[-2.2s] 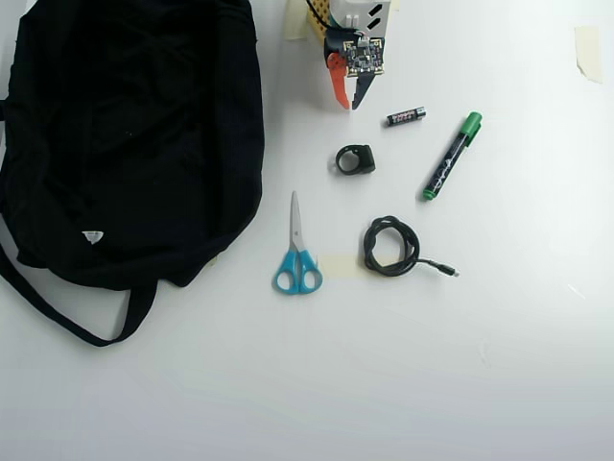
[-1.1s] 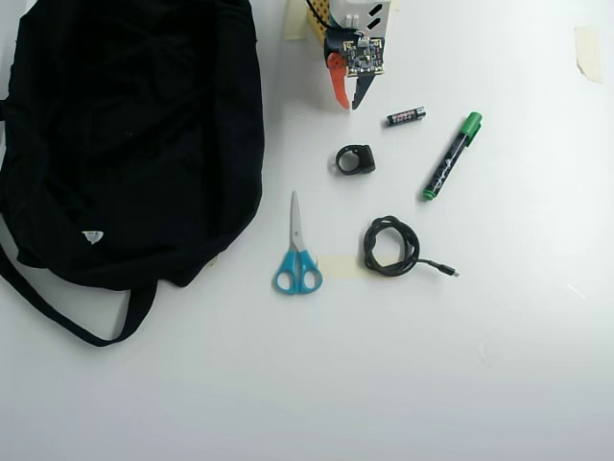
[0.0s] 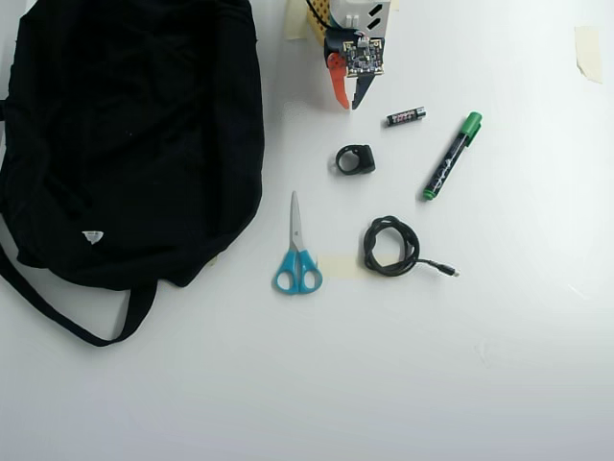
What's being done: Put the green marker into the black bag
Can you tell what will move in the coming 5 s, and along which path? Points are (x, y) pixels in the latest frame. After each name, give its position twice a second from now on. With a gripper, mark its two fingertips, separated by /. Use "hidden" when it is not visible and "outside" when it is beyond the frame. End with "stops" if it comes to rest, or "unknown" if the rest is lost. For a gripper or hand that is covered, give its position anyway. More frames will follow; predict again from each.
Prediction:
gripper: (356, 108)/(356, 108) (360, 116)/(360, 116) (386, 146)/(386, 146) (413, 222)/(413, 222) (409, 278)/(409, 278) (418, 283)/(418, 283) (401, 283)/(400, 283) (407, 253)/(407, 253) (410, 197)/(410, 197) (406, 182)/(405, 182) (404, 179)/(404, 179)

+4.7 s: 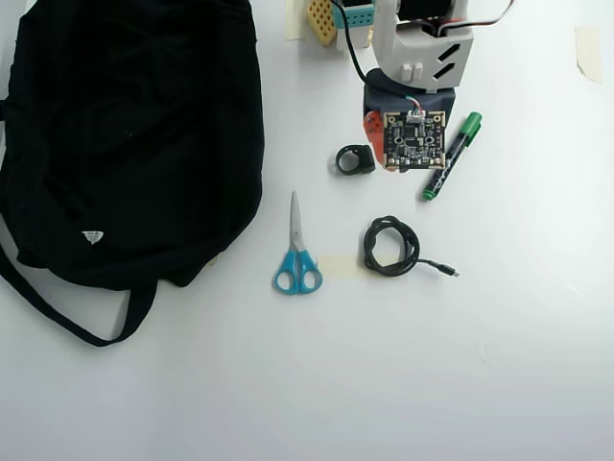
gripper: (405, 182)/(405, 182) (405, 179)/(405, 179) (413, 177)/(413, 178) (439, 152)/(439, 152) (469, 129)/(468, 129) (465, 117)/(465, 117) (466, 107)/(465, 107) (502, 107)/(497, 118) (508, 104)/(497, 126) (497, 115)/(485, 137) (477, 148)/(464, 169)

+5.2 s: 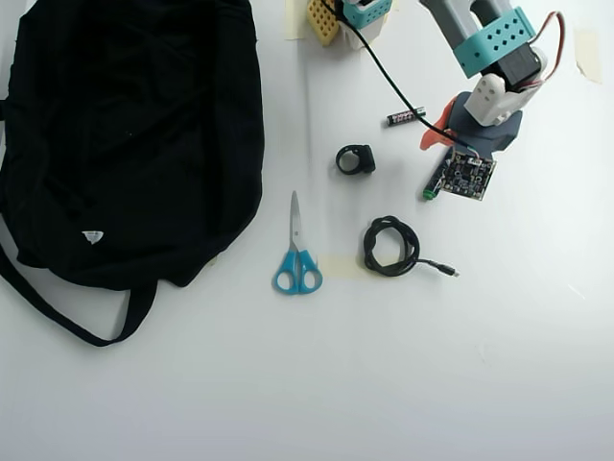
gripper: (474, 158)/(461, 178) (481, 158)/(466, 181) (488, 159)/(473, 182) (481, 160)/(466, 183) (480, 163)/(465, 185) (475, 166)/(467, 178) (475, 166)/(467, 176) (472, 165)/(467, 172) (466, 161)/(463, 165) (461, 155)/(457, 159) (466, 152)/(462, 157)

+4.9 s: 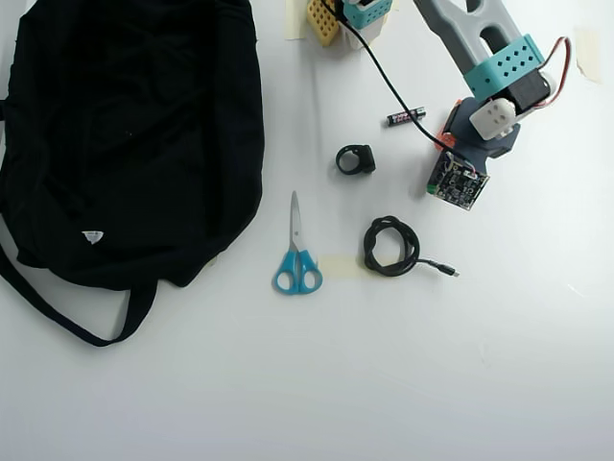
green marker: (456, 149) (463, 152) (445, 150) (426, 135) (397, 121) (327, 108) (257, 96) (178, 65) (125, 45) (128, 93) (128, 93)
gripper: (463, 152)/(459, 157) (478, 155)/(474, 161) (455, 167)/(451, 172) (442, 163)/(438, 169) (420, 133)/(416, 138) (367, 144)/(362, 148) (292, 140)/(285, 141) (175, 82)/(168, 78) (117, 58)/(108, 50) (231, 128)/(195, 121) (358, 125)/(356, 126)

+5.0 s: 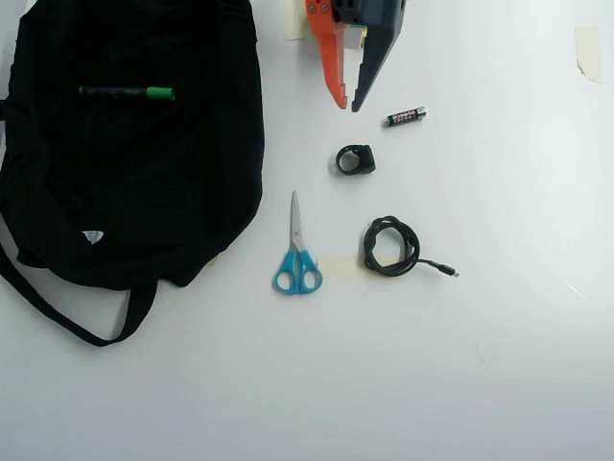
gripper: (358, 125)/(356, 126) (376, 101)/(376, 101) (370, 100)/(370, 100) (363, 112)/(363, 112) (358, 108)/(358, 108) stops

